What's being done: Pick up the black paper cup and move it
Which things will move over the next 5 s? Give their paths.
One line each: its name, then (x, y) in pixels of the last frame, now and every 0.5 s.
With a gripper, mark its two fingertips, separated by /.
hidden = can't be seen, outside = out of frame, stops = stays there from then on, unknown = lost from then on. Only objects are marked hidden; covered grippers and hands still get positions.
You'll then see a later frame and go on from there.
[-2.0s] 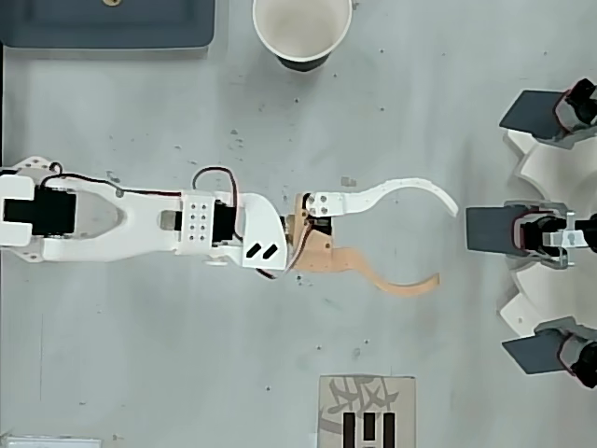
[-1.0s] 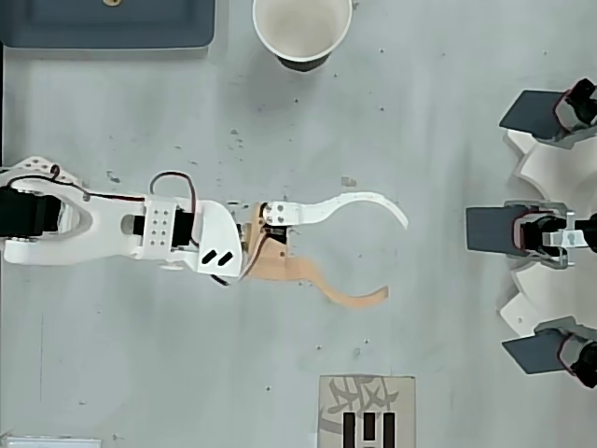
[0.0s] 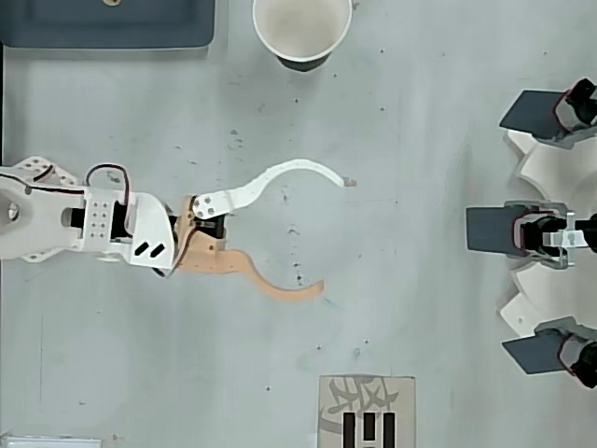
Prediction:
gripper: (304, 249)/(308, 207) (273, 245)/(278, 180) (266, 192)/(257, 110) (257, 140)/(233, 60) (266, 99)/(232, 23) (294, 71)/outside (310, 54)/outside (315, 38)/outside (316, 33)/outside (318, 26)/outside (320, 27)/outside

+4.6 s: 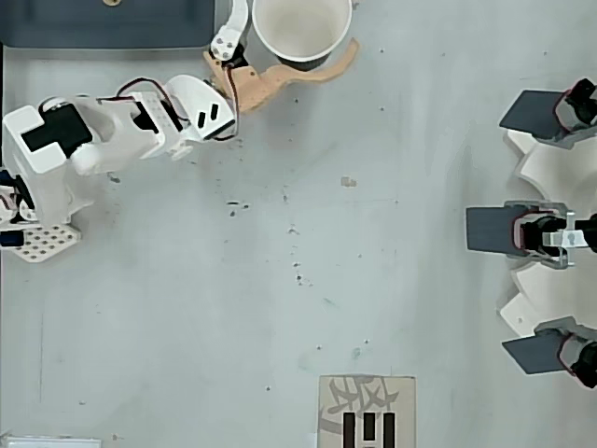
black paper cup with white interior: (302, 25) (306, 27) (310, 29) (308, 29) (293, 35) (278, 60) (268, 100) (267, 138) (281, 182) (311, 216) (349, 230)
gripper: (319, 26)/outside (319, 25)/outside (318, 25)/(308, 10) (315, 23)/(307, 9) (304, 26)/(295, 12) (290, 56)/(281, 41) (279, 98)/(272, 82) (278, 144)/(272, 124) (287, 192)/(284, 169) (317, 223)/(318, 201) (365, 237)/(366, 215)

